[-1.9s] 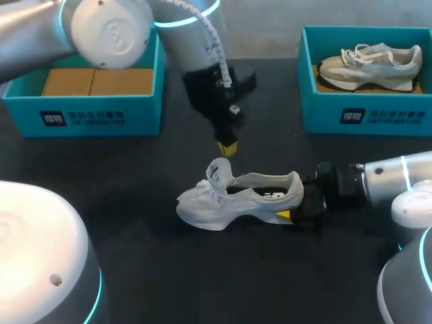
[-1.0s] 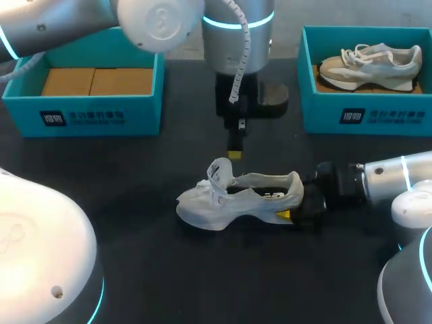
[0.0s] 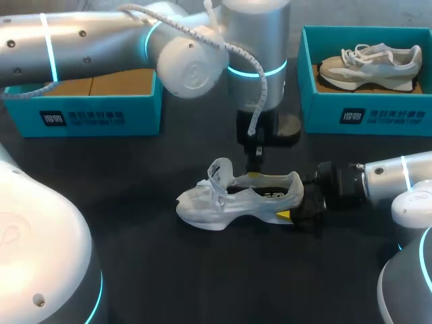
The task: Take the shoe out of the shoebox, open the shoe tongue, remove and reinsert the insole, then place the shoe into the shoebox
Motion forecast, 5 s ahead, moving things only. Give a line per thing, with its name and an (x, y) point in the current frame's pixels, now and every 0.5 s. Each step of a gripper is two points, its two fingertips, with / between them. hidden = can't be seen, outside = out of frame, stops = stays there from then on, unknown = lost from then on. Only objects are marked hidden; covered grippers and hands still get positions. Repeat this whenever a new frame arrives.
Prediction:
robot's left gripper: (253, 173)/(253, 174) (253, 181)/(253, 181) (253, 191)/(253, 192) (254, 202)/(254, 202) (251, 211)/(251, 211) (250, 210)/(250, 211) (249, 209)/(249, 209) (249, 206)/(249, 209) (249, 199)/(248, 210) (250, 194)/(249, 206) (248, 190)/(248, 198)

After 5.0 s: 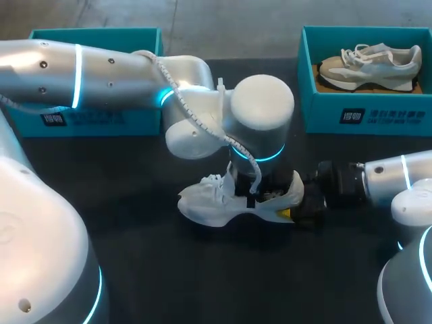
robot's left gripper: (248, 190)/(248, 198) (250, 190)/(250, 193) (247, 185)/(247, 188) (246, 183)/(246, 186) (249, 176)/(248, 189) (253, 170)/(251, 185) (257, 177)/(256, 198) (261, 179)/(263, 203) (267, 182)/(271, 204) (275, 182)/(280, 200) (277, 178)/(283, 196)

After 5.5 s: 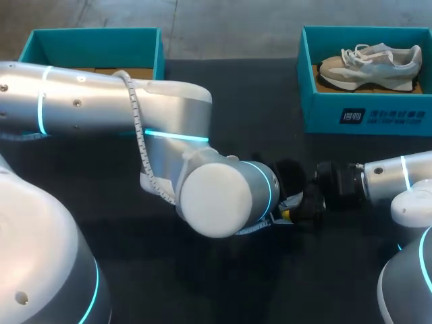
blue and black insole: hidden hidden hidden hidden hidden (281, 173) (301, 145) (302, 134) (300, 117) (295, 101) (289, 88)
robot's left gripper: (275, 173)/(281, 190) (273, 174)/(279, 188) (275, 179)/(277, 185) (284, 182)/(285, 184) (297, 176)/(298, 178) (309, 155)/(310, 157) (320, 120)/(321, 122) (324, 106)/(325, 108) (324, 83)/(325, 85) (319, 63)/(320, 65) (315, 49)/(315, 51)

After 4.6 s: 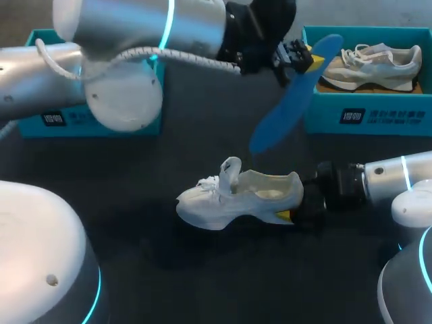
blue and black insole: (294, 98) (288, 85) (281, 72) (276, 60) (270, 51) (272, 36) (268, 11) (246, 3) (230, 0) (222, 0) (216, 0)
robot's left gripper: (319, 61)/(320, 62) (313, 47)/(313, 49) (304, 35)/(304, 37) (291, 16)/(291, 18) (282, 2)/(282, 3) outside outside outside outside outside outside

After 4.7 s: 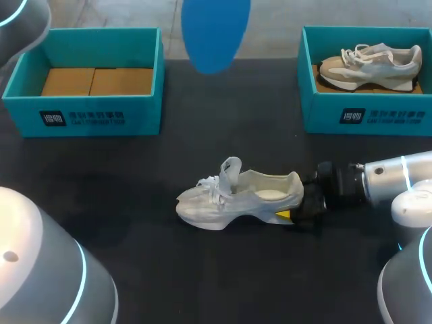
robot's right gripper: (277, 214)/(278, 189) (277, 214)/(278, 189) (278, 213)/(279, 189) (286, 216)/(288, 187) (292, 212)/(294, 182) (292, 203)/(294, 173) (287, 196)/(289, 167) (282, 191)/(286, 161) (283, 194)/(288, 163) (283, 196)/(288, 165) (277, 189)/(282, 159)

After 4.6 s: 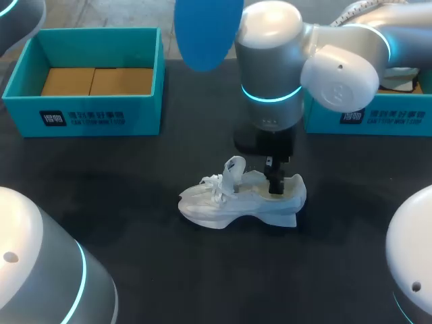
white sneaker: (242, 198) (242, 198) (242, 198) (242, 198) (242, 198) (242, 198) (243, 189) (246, 183) (250, 182) (254, 184) (253, 190)
robot's right gripper: (281, 195)/(286, 164) (276, 187)/(280, 157) (263, 182)/(265, 152) (253, 187)/(255, 158) (255, 189)/(256, 172) (258, 184)/(258, 183) (258, 180)/(259, 178) (266, 177)/(266, 176) (271, 180)/(272, 179) (272, 185)/(274, 185) (265, 197)/(267, 197)

